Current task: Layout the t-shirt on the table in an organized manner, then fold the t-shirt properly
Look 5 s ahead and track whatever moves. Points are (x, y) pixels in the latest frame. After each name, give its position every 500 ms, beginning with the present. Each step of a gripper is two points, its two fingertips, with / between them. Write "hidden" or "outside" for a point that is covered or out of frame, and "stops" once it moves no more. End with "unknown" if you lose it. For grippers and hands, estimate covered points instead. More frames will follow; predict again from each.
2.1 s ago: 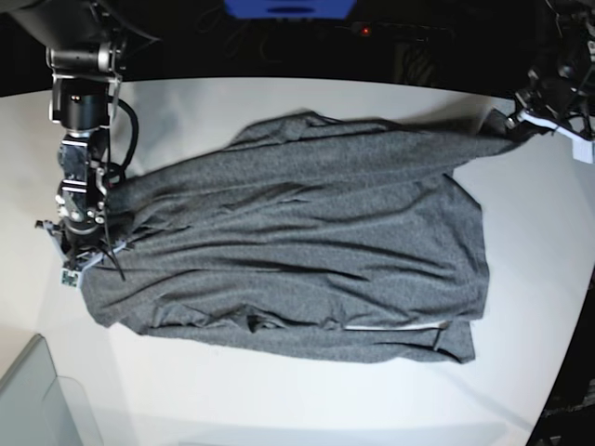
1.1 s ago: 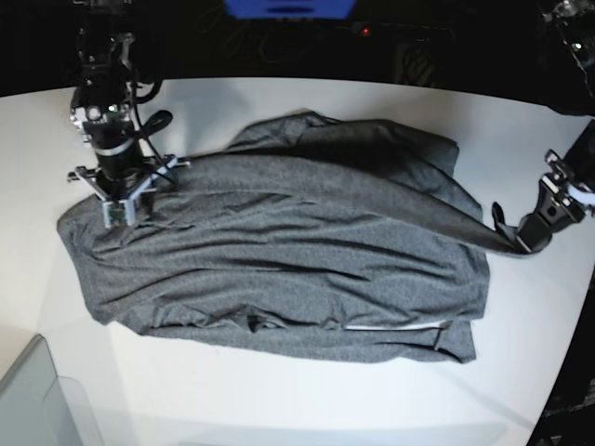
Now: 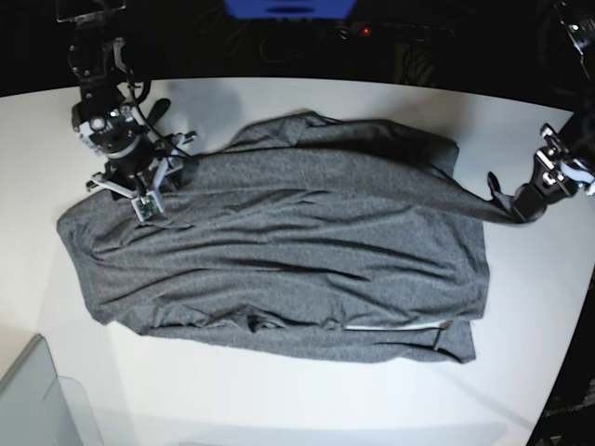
gray long-sleeve t-shirt: (296, 242) (296, 242) (296, 242) (296, 242) (296, 242) (296, 242) (296, 242) (294, 241) (290, 238) (286, 234) (281, 229)
robot's left gripper: (519, 216)/(519, 216) (519, 216)/(519, 216) (518, 212)/(518, 213) (512, 194)/(512, 194) (512, 194)/(512, 195) (512, 195)/(512, 195) (512, 194)/(512, 195) (504, 170)/(503, 170) (494, 135)/(494, 135) (475, 119)/(475, 120) (480, 108)/(479, 108)
robot's right gripper: (177, 186)/(152, 196) (177, 189)/(156, 197) (166, 203)/(164, 203) (148, 197)/(147, 197) (163, 200)/(141, 204) (162, 190)/(151, 192) (152, 191)/(150, 191) (127, 208)/(125, 209) (127, 185)/(125, 185) (100, 171)/(98, 171) (79, 163)/(77, 163)

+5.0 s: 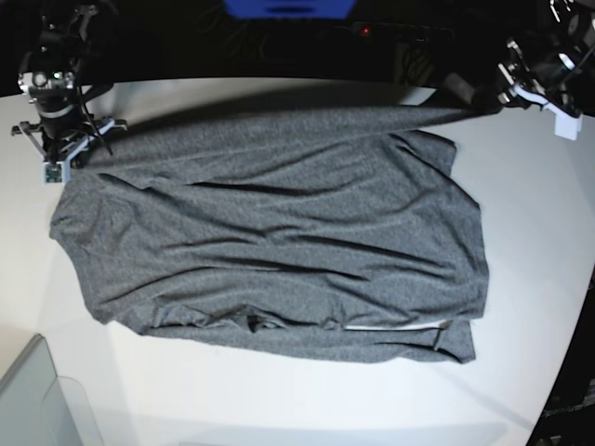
gray long-sleeve t-shirt: (281, 229) (280, 222) (280, 222) (280, 222) (280, 222) (280, 222) (280, 222) (281, 222) (288, 220) (296, 218) (297, 218)
robot's left gripper: (480, 108)/(479, 108) (448, 101)/(448, 102) (465, 108)/(460, 112) (490, 128)/(485, 136) (457, 156)/(441, 171) (459, 152)/(439, 166) (449, 153)/(427, 165) (450, 159)/(446, 161) (496, 154)/(495, 155) (520, 172)/(520, 172) (524, 164)/(511, 174)
robot's right gripper: (79, 163)/(77, 163) (98, 147)/(96, 147) (100, 141)/(98, 141) (102, 142)/(100, 142) (110, 143)/(109, 143) (110, 144)/(108, 144) (109, 150)/(107, 150) (109, 150)/(107, 150) (108, 155)/(106, 155) (108, 156)/(107, 156) (108, 160)/(106, 160)

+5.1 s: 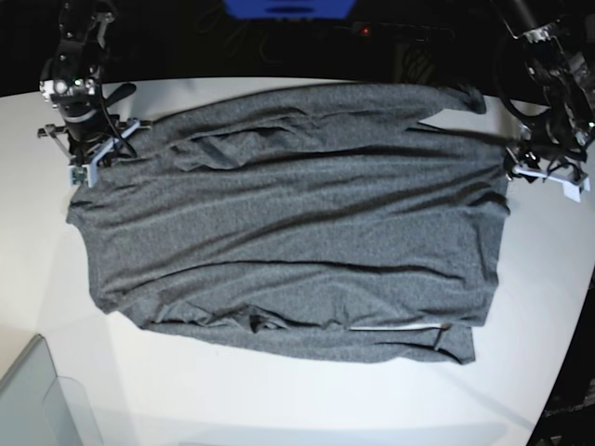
gray long-sleeve t-shirt: (297, 217) (297, 217) (297, 217) (297, 217) (297, 218) (297, 220) (295, 224) (293, 230) stops
robot's left gripper: (524, 160)/(510, 171) (517, 152)/(503, 161) (473, 102)/(458, 110) (455, 112)/(441, 120) (466, 128)/(452, 136) (472, 133)/(459, 141) (472, 150)/(459, 160) (474, 153)/(460, 162) (492, 207)/(479, 217) (459, 195)/(446, 204) (462, 186)/(448, 195)
robot's right gripper: (108, 161)/(106, 161) (106, 176)/(105, 176) (105, 182)/(104, 182) (108, 180)/(107, 180) (100, 210)/(98, 210) (172, 236)/(170, 236) (163, 275)/(161, 275) (149, 289)/(147, 289) (145, 292)/(143, 292) (142, 326)/(141, 326) (185, 318)/(183, 318)

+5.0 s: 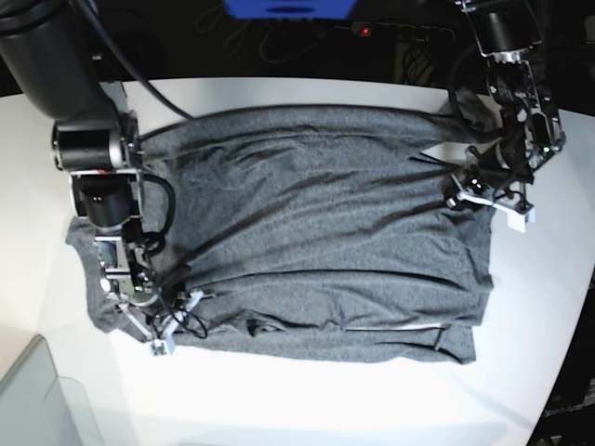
gray long-sleeve t-shirt: (293, 230) (293, 230) (292, 229) (291, 229) (291, 229) (292, 230) (293, 231) (295, 231) (297, 231) (300, 231) (305, 231)
robot's left gripper: (462, 186)/(449, 195) (466, 176)/(453, 184) (472, 168)/(457, 176) (470, 264)/(456, 274) (422, 307)/(405, 313) (464, 305)/(446, 308) (460, 320)/(442, 323) (475, 301)/(458, 308) (474, 241)/(455, 246) (502, 180)/(487, 189) (520, 187)/(506, 196)
robot's right gripper: (185, 317)/(184, 318) (153, 316)/(151, 316) (157, 337)/(154, 337) (134, 328)/(131, 327) (116, 241)/(113, 241) (119, 207)/(116, 207) (122, 192)/(119, 192) (123, 180)/(122, 180) (124, 202)/(122, 202) stops

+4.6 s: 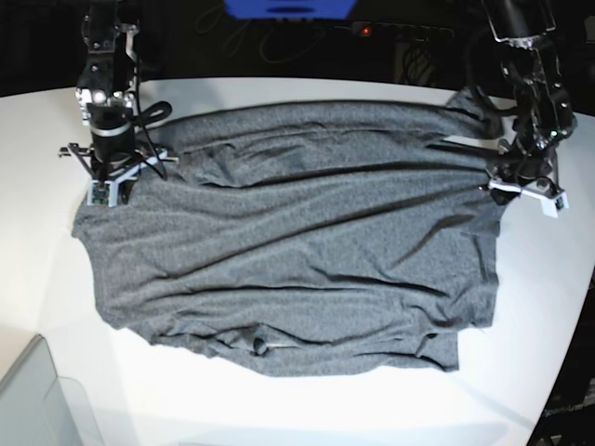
robot's left gripper: (509, 184)/(495, 193) (524, 187)/(509, 196) (531, 218)/(515, 226) (522, 170)/(502, 174) (545, 124)/(527, 130) (531, 108)/(484, 107) (555, 120)/(508, 121) (519, 108)/(472, 107) (511, 108)/(467, 108) (486, 116)/(484, 116) (501, 125)/(499, 125)
robot's right gripper: (124, 198)/(123, 198) (124, 198)/(122, 198) (123, 198)/(121, 198) (100, 194)/(95, 194) (75, 167)/(70, 165) (49, 142)/(38, 135) (54, 121)/(41, 114) (54, 116)/(42, 109) (54, 117)/(42, 110) (89, 127)/(77, 122) (172, 125)/(160, 125)

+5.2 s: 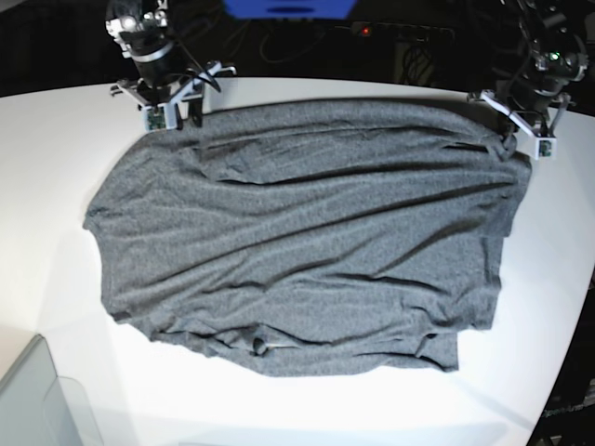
gray long-sleeve t-shirt: (308, 231) (308, 231) (308, 231) (308, 231) (307, 233) (307, 242) (309, 246) (310, 245) stops
robot's left gripper: (503, 127)/(501, 127) (503, 126)/(501, 126) (503, 125)/(501, 125) (503, 125)/(501, 125) (505, 133)/(503, 132) (528, 155)/(526, 155) (535, 169)/(533, 169) (555, 143)/(553, 143) (558, 145)/(556, 145) (543, 190)/(541, 191) (533, 191)/(523, 193)
robot's right gripper: (198, 121)/(182, 123) (215, 114)/(190, 120) (216, 116)/(191, 121) (213, 118)/(194, 122) (204, 121)/(202, 122) (199, 163)/(197, 164) (199, 179)/(197, 180) (197, 180)/(195, 181) (197, 165)/(195, 166) stops

